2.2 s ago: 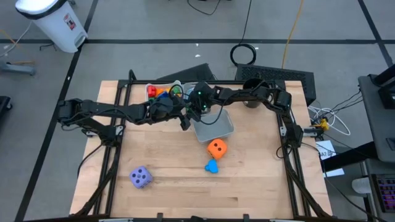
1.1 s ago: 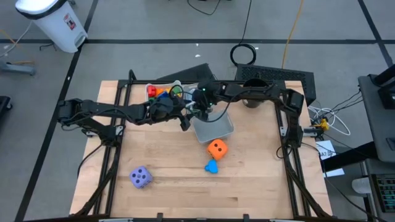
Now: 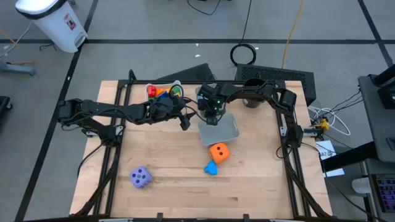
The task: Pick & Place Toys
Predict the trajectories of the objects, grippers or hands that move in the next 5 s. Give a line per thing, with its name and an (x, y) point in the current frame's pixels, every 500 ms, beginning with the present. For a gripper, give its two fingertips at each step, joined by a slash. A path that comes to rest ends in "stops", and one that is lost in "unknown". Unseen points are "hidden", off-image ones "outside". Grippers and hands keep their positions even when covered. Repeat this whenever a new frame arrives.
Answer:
green toy block: hidden hidden hidden (202, 101) (207, 107) (210, 112) (208, 113) (207, 113) (201, 108) (182, 92) (184, 91)
robot's left gripper: (191, 101)/(197, 111) (191, 101)/(197, 111) (191, 101)/(197, 111) (190, 100)/(196, 111) (194, 102)/(200, 113) (208, 109)/(211, 121) (209, 108)/(212, 120) (210, 113)/(211, 118) (209, 111)/(210, 117) (176, 88)/(180, 92) (173, 88)/(177, 91)
robot's right gripper: (208, 115)/(208, 114) (202, 114)/(202, 114) (197, 104)/(197, 104) (196, 101)/(196, 101) (207, 108)/(207, 108) (209, 116)/(209, 116) (206, 116)/(206, 116) (206, 115)/(206, 115) (209, 114)/(208, 109) (219, 119)/(218, 109) (218, 116)/(218, 107)

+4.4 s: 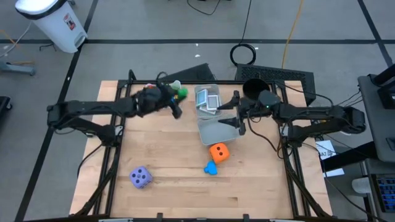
light blue toy block: (211, 168) (211, 168) (211, 168) (211, 168) (211, 168) (211, 168) (211, 168) (211, 167) (211, 167) (205, 154) (188, 121)
white bin of toy blocks: (164, 95) (168, 96) (171, 97) (174, 98) stops
robot's left gripper: (184, 92)/(187, 96) (173, 86)/(176, 89) (181, 93)/(184, 95) (183, 93)/(188, 96) (181, 87)/(189, 93) (192, 108)/(195, 116) (205, 163)/(204, 173) (207, 165)/(208, 177) (208, 164)/(209, 171) (208, 167)/(208, 172) (192, 136)/(193, 141)
robot's right gripper: (218, 119)/(217, 108) (218, 116)/(218, 107) (218, 116)/(218, 107) (218, 116)/(218, 107) (219, 125)/(217, 114) (222, 158)/(217, 147) (227, 180)/(221, 168) stops

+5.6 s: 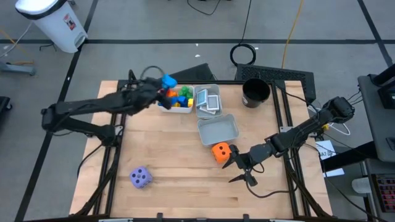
light blue toy block: (169, 81) (173, 88) (177, 94) (177, 92) (176, 87) (176, 86) (175, 87) (175, 87) (175, 87) (175, 87) (170, 90)
robot's left gripper: (165, 85)/(169, 88) (172, 97)/(176, 99) (174, 101)/(180, 105) (173, 95)/(180, 101) (177, 105)/(181, 115) (179, 124)/(180, 136) (181, 124)/(182, 136) (168, 81)/(176, 87) (171, 76)/(179, 81) (171, 84)/(180, 86) (166, 88)/(174, 93)
robot's right gripper: (228, 181)/(222, 169) (229, 181)/(223, 169) (229, 181)/(223, 169) (229, 181)/(223, 169) (229, 181)/(223, 169) (227, 180)/(221, 168) (227, 179)/(221, 167) (217, 147)/(216, 135) (216, 127)/(217, 116) (217, 120)/(217, 108) (217, 120)/(218, 109)

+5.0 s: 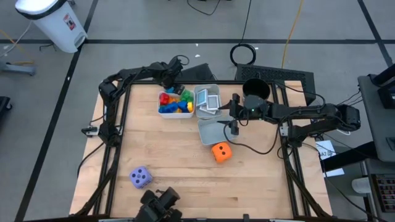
light blue toy block: (170, 89) (167, 92) (165, 89) (171, 96) hidden hidden (174, 101) stops
robot's left gripper: (167, 88)/(175, 92) (166, 91)/(171, 94) (165, 86)/(170, 89) (175, 89)/(178, 94) (182, 101)/(184, 108) (182, 100)/(185, 111) (187, 94)/(189, 106) (179, 99)/(181, 110) (174, 106)/(174, 117) (175, 109)/(175, 119) (175, 110)/(175, 119)
robot's right gripper: (217, 120)/(218, 109) (217, 120)/(218, 109) (217, 120)/(218, 109) (217, 120)/(218, 109) (217, 120)/(218, 109) (217, 120)/(218, 109) (217, 120)/(218, 109) (217, 138)/(215, 127) (218, 161)/(216, 147) (223, 158)/(219, 146) (229, 158)/(225, 146)

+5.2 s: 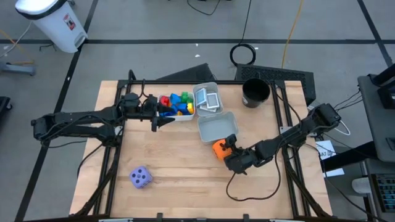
orange die: (222, 149) (220, 149) (220, 142) (226, 122) (228, 122) hidden hidden (238, 125) (236, 124) (235, 123) (233, 122)
gray plastic bin: (217, 127) (217, 127) (217, 127) (218, 127) (221, 127) (222, 126) (223, 126) (228, 125) stops
robot's right gripper: (227, 158)/(223, 146) (225, 157)/(223, 151) (221, 150)/(220, 144) (226, 128)/(226, 122) (230, 127)/(230, 121) (229, 128)/(230, 117) (217, 129)/(218, 123) (224, 124)/(224, 124) (222, 132)/(222, 132) (221, 141)/(220, 134) (216, 139)/(216, 137)

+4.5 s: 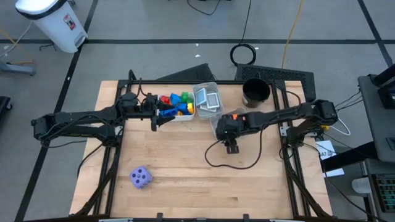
orange die: (235, 123) (233, 122) (226, 120) stops
purple die: (141, 177) (141, 177) (141, 177) (141, 177) (141, 177) hidden hidden (148, 171) (170, 156) (210, 129) (210, 122)
gray plastic bin: (230, 124) (228, 125) (219, 123) stops
robot's left gripper: (175, 107)/(175, 117) (175, 107)/(175, 117) (175, 107)/(175, 117) (175, 107)/(175, 117) (171, 131)/(171, 140) (151, 166)/(155, 180) (133, 174)/(140, 185) (141, 174)/(144, 179) (162, 153)/(165, 157) (201, 129)/(203, 134) (204, 121)/(206, 125)
robot's right gripper: (221, 141)/(220, 134) (216, 139)/(216, 137) (209, 139)/(209, 138) (210, 142)/(209, 136) (217, 151)/(215, 140) (223, 150)/(221, 141) (223, 150)/(222, 141) (225, 150)/(223, 142) (230, 146)/(228, 138) (236, 141)/(234, 134) (238, 141)/(237, 134)

